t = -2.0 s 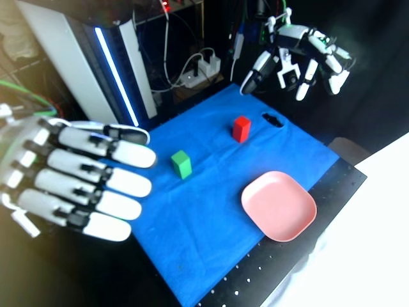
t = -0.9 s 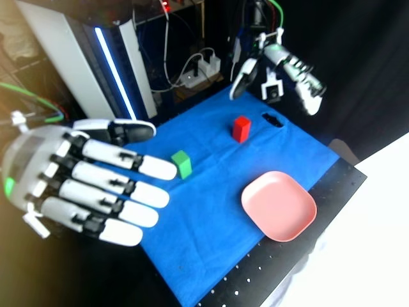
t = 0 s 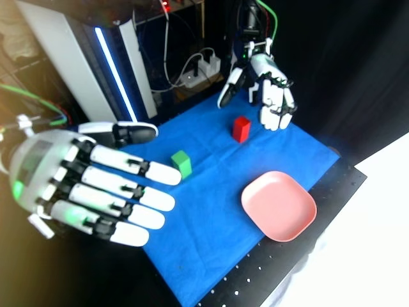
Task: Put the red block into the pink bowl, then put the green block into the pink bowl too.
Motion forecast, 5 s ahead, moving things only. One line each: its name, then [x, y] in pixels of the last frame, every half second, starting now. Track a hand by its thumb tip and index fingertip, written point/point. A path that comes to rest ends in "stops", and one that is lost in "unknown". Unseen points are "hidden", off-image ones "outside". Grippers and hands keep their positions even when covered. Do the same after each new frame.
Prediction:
red block: [242, 129] [242, 129] [242, 129] [242, 129] [236, 138] [228, 148] stops
right robot hand: [220, 106]/[265, 125] [225, 112]/[249, 125] [231, 113]/[244, 122] [237, 114]/[239, 119] [232, 113]/[245, 120] [221, 110]/[251, 125] [218, 111]/[245, 127] [215, 113]/[236, 133] [220, 115]/[243, 135] [222, 119]/[243, 140] [222, 129]/[240, 149]

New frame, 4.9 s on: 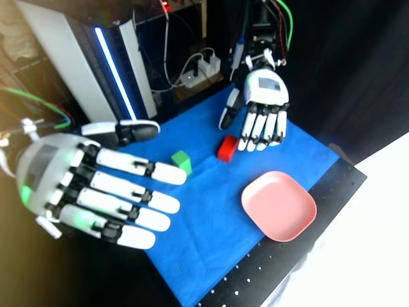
red block: [228, 148] [226, 148] [224, 148] [224, 147] [233, 144] [245, 140] [261, 137] [293, 136] [304, 141] [323, 141] [321, 145]
left robot hand: [158, 129]/[185, 178] [158, 133]/[184, 181] [159, 136]/[184, 185] [160, 135]/[184, 185] [160, 134]/[185, 184] [160, 133]/[185, 182] [161, 132]/[186, 181] [162, 136]/[188, 180] [162, 130]/[189, 180] [167, 123]/[201, 167] [173, 114]/[212, 149]
right robot hand: [222, 129]/[241, 149] [225, 132]/[238, 150] [228, 136]/[235, 152] [231, 137]/[235, 153] [241, 134]/[245, 148] [251, 130]/[257, 143] [265, 125]/[274, 137] [289, 121]/[306, 130] [299, 125]/[317, 136] [318, 126]/[339, 136] [316, 130]/[336, 141]

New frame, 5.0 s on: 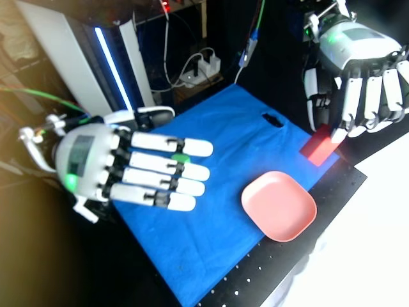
red block: [321, 145] [322, 150] [293, 172] [282, 183] [279, 190] [290, 199] stops
left robot hand: [173, 114]/[212, 149] [174, 109]/[215, 143] [176, 107]/[218, 142] [178, 108]/[219, 140] [179, 108]/[221, 139] [180, 107]/[222, 137] [179, 105]/[222, 137] [183, 119]/[226, 145] [167, 131]/[206, 163] [159, 136]/[196, 168] [160, 142]/[195, 172]
right robot hand: [316, 130]/[336, 141] [314, 134]/[338, 146] [291, 155]/[307, 171] [282, 166]/[294, 184] [277, 171]/[294, 193] [268, 171]/[306, 207] [265, 165]/[308, 200] [290, 140]/[341, 162] [290, 139]/[334, 160] [289, 139]/[330, 161] [283, 140]/[321, 161]

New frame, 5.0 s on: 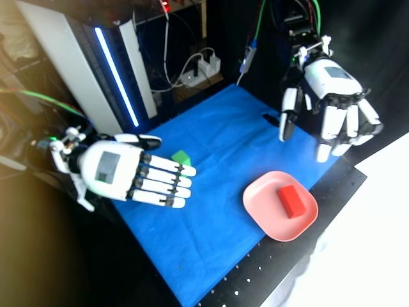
left robot hand: [160, 142]/[195, 172] [167, 141]/[200, 170] [172, 144]/[203, 170] [177, 146]/[206, 170] [181, 146]/[210, 169] [182, 142]/[214, 167] [183, 144]/[213, 163] [181, 150]/[202, 160] [181, 151]/[195, 160] [182, 152]/[196, 160] [188, 160]/[201, 169]
right robot hand: [283, 140]/[321, 161] [272, 139]/[308, 161] [273, 136]/[307, 156] [273, 134]/[305, 151] [273, 131]/[304, 147] stops

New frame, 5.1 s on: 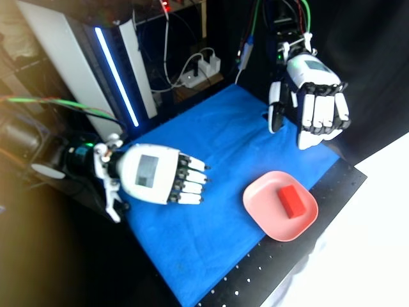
left robot hand: [189, 162]/[203, 171] [199, 169]/[213, 178] [209, 171]/[224, 180] [229, 172]/[244, 183] [259, 165]/[274, 175] [262, 181]/[277, 190] [264, 190]/[280, 199] [267, 187]/[289, 197] [265, 180]/[290, 192] [263, 173]/[291, 187] [262, 168]/[292, 184]
right robot hand: [272, 132]/[302, 148] [266, 135]/[291, 152] [259, 136]/[283, 156] [255, 138]/[278, 157] [248, 140]/[267, 160] [242, 142]/[261, 161] [236, 140]/[254, 159] [235, 137]/[251, 156] [244, 134]/[263, 150] [254, 131]/[276, 145] [261, 128]/[286, 141]

